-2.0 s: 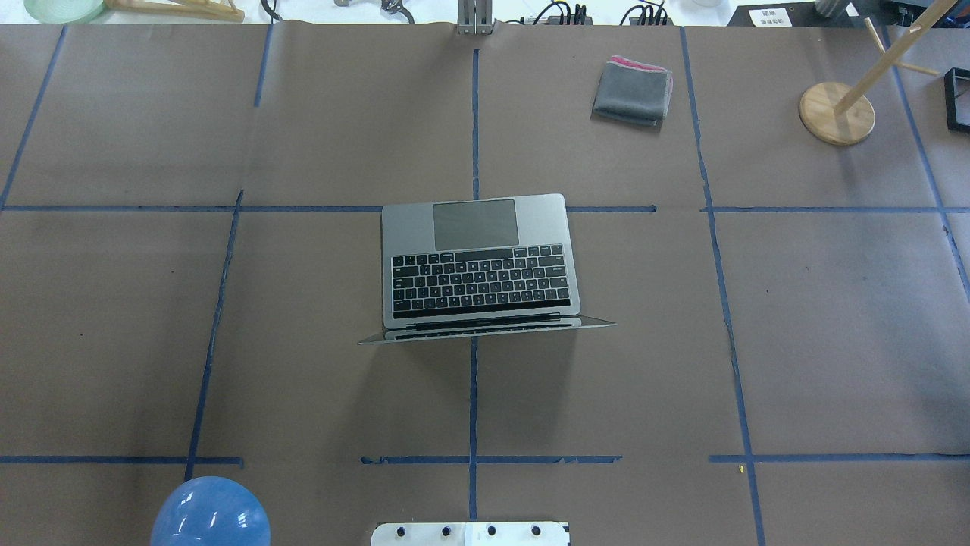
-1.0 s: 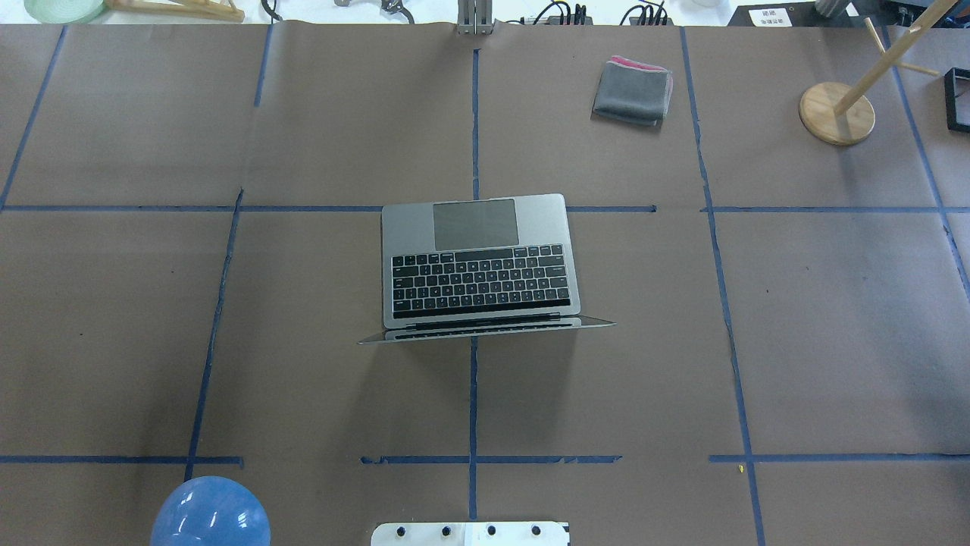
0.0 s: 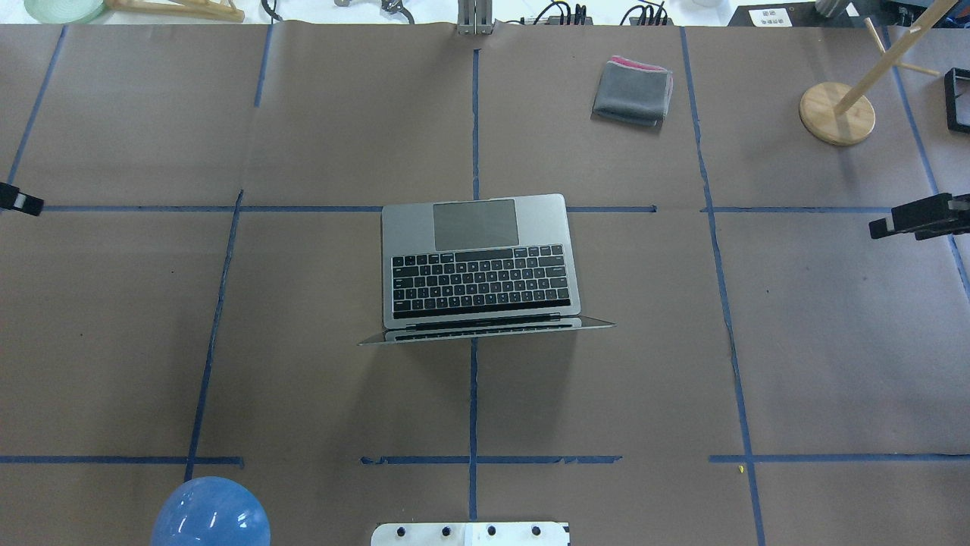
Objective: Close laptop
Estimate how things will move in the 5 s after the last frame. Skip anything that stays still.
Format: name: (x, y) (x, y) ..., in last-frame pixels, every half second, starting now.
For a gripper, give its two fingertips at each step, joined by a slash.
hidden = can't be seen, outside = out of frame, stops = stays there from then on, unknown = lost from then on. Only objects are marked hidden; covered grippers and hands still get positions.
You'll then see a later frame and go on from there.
robot's left gripper: (31, 211)/(72, 220) (176, 296)/(197, 296) (279, 365)/(279, 365) (353, 410)/(353, 410) (381, 393)/(381, 393) (381, 363)/(381, 363) (376, 337)/(376, 337) (378, 318)/(379, 318) (383, 286)/(383, 286) (386, 257)/(386, 257) (387, 238)/(387, 238)
robot's right gripper: (856, 240)/(894, 242) (793, 293)/(809, 293) (713, 345)/(713, 345) (669, 360)/(669, 360) (634, 351)/(634, 351) (613, 341)/(613, 341) (592, 317)/(592, 317) (596, 285)/(596, 285) (577, 243)/(577, 243) (569, 214)/(569, 214) (565, 194)/(565, 194)

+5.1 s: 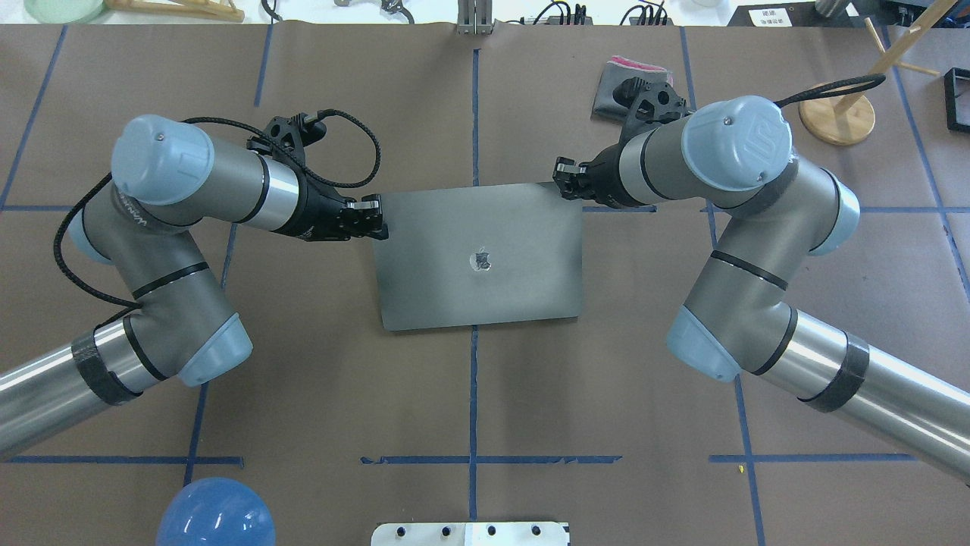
robot's left gripper: (386, 234)/(386, 233) (392, 223)/(392, 223) (384, 223)/(384, 223) (330, 209)/(357, 203) (170, 167)/(231, 175) outside/(0, 176) outside outside stops
robot's right gripper: (565, 193)/(565, 193) (565, 196)/(565, 196) (564, 200)/(565, 200) (588, 173)/(626, 184) (712, 147)/(770, 150) (911, 162)/(968, 152) outside outside outside stops

